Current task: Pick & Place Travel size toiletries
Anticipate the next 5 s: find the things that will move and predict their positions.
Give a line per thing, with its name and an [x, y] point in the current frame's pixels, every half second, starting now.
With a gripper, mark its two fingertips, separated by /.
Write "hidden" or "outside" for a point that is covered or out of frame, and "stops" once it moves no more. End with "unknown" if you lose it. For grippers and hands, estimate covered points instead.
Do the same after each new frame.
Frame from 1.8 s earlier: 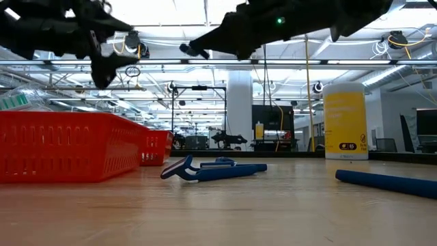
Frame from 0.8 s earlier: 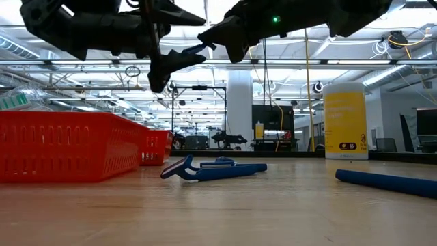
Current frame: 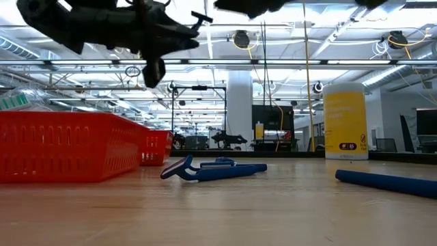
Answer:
blue disposable razor: [190, 31] [121, 48] [66, 82] [66, 165] stops
blue disposable razor: [401, 184] [401, 184] [401, 184] [401, 184] [402, 184] [385, 183] [311, 180] [320, 182] [315, 181] [298, 151] [273, 79]
robot's left gripper: [198, 38]/[198, 36] [65, 59]/[65, 55] [85, 67]/[86, 52] [109, 55]/[106, 25] [137, 42]/[136, 19] [141, 46]/[141, 24] [140, 47]/[141, 24] [143, 49]/[144, 28] [151, 52]/[155, 33] stops
robot's right gripper: [216, 9]/[224, 6] [254, 2]/outside [255, 9]/[264, 8] [248, 6]/[252, 11] [431, 106]/[379, 124] outside [286, 139]/[266, 139] [331, 148]/[308, 155] [346, 207]/[328, 199] [340, 209]/[338, 207] [284, 91]/[284, 91]

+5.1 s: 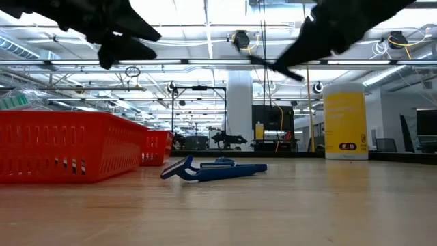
blue disposable razor: [268, 64] [254, 29] [255, 24] [249, 22] [190, 28] [96, 55] [61, 111] [44, 167] stops
blue disposable razor: [237, 165] [237, 165] [237, 165] [237, 165] [237, 165] [237, 165] [237, 165] [237, 165] [237, 165] [230, 165] [223, 165]
robot's left gripper: [157, 54]/[160, 38] [208, 24]/[209, 10] [247, 13]/outside [257, 14]/[259, 7] [212, 14]/[213, 13] [102, 68]/[102, 65] [88, 89]/[88, 79] [93, 95]/[91, 69] [126, 76]/[125, 49] stops
robot's right gripper: [274, 71]/[274, 71] [254, 33]/[254, 34] [254, 25]/[254, 26] [254, 27]/[254, 28] [254, 37]/[257, 49] [254, 40]/[257, 52] [254, 40]/[257, 52] [255, 47]/[257, 57] [245, 130]/[243, 130] [236, 145]/[226, 144] [240, 177]/[231, 172]

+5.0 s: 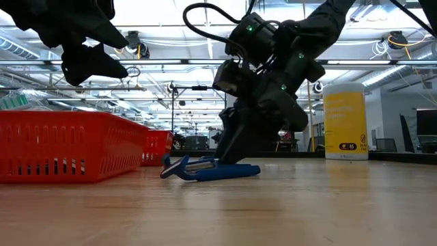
blue disposable razor: [205, 167] [209, 161] [231, 134] [245, 99] [246, 69] [247, 39] [241, 22] [231, 13] [138, 41] [65, 108] [38, 167]
blue disposable razor: [223, 165] [231, 165] [238, 165] stops
robot's left gripper: [129, 75]/[126, 49] [128, 76]/[126, 50] [128, 76]/[126, 50] [147, 67]/[144, 45] [203, 20]/[203, 0] [248, 10]/outside [250, 11]/[252, 4] outside [138, 16]/[138, 13] [100, 78]/[100, 69] [101, 87]/[102, 64]
robot's right gripper: [240, 177]/[231, 172] [260, 185]/[258, 185] [254, 152]/[253, 152] [238, 83]/[237, 84] [240, 20]/[239, 21] [241, 23]/[240, 24] [241, 23]/[240, 25] [243, 62]/[242, 67] [244, 67]/[245, 73] [244, 68]/[245, 74] [246, 76]/[247, 81]

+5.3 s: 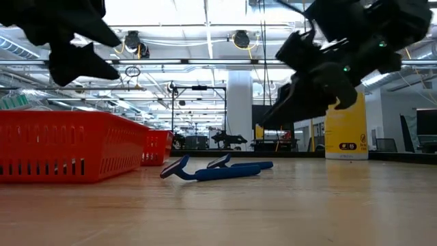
blue disposable razor: [240, 164] [240, 164] [242, 160] [247, 136] [238, 87] [226, 33] [223, 23] [225, 21] [187, 26] [94, 61] [75, 101]
robot's left gripper: [119, 79]/[118, 50] [134, 76]/[135, 50] [134, 77]/[135, 52] [135, 77]/[135, 52] [167, 48]/[168, 28] [208, 27]/[210, 5] [230, 20]/outside outside [210, 13]/[210, 12] [112, 64]/[112, 63] [98, 107]/[99, 103]
robot's right gripper: [262, 121]/[258, 121] [256, 161]/[249, 157] [279, 185]/[275, 184] [264, 166]/[264, 166] [225, 28]/[225, 29] [222, 29]/[222, 30] [223, 24]/[223, 25] [222, 26]/[222, 27] [224, 66]/[224, 69] [229, 74]/[227, 80] [229, 74]/[227, 80]

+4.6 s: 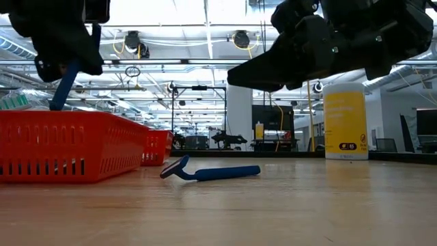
blue disposable razor: [73, 69] [75, 109] [58, 165] stops
blue disposable razor: [210, 172] [210, 172] [210, 172] [213, 172] [224, 171] [236, 133] [237, 43] [238, 16] [240, 12] [241, 14] [238, 20]
robot's left gripper: [103, 72]/[103, 68] [96, 116]/[97, 112] [108, 126]/[110, 110] [149, 95]/[148, 63] [155, 87]/[151, 56] [156, 86]/[152, 57] [179, 75]/[177, 58] [225, 33]/[231, 14] [232, 26]/[235, 4] [248, 22]/[253, 2] outside
robot's right gripper: [229, 74]/[227, 80] [229, 73]/[227, 80] [233, 95]/[227, 104] [254, 180]/[241, 176] [274, 202]/[272, 201] [240, 106]/[239, 106] [248, 30]/[248, 31] stops

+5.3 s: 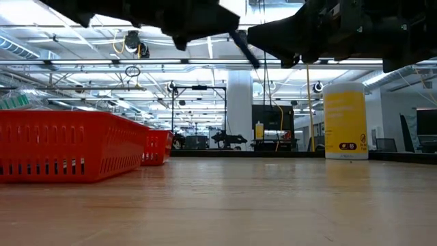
blue disposable razor: [233, 34] [127, 46] [87, 73] [73, 111] [59, 149] [53, 165] stops
robot's left gripper: [238, 20]/[239, 18] [144, 42]/[144, 39] [103, 88]/[104, 73] [103, 103]/[99, 66] [105, 52]/[78, 5] [90, 11]/outside [102, 47]/[71, 21] [105, 60]/[73, 35] stops
robot's right gripper: [247, 32]/[246, 37] [248, 39]/[245, 45] [247, 40]/[245, 46] [247, 40]/[245, 46] [263, 14]/[260, 20] [327, 6]/[320, 15] [328, 38]/[323, 45] [349, 32]/[342, 38] [366, 34]/[357, 41] [366, 43]/[356, 49] [366, 43]/[356, 50]

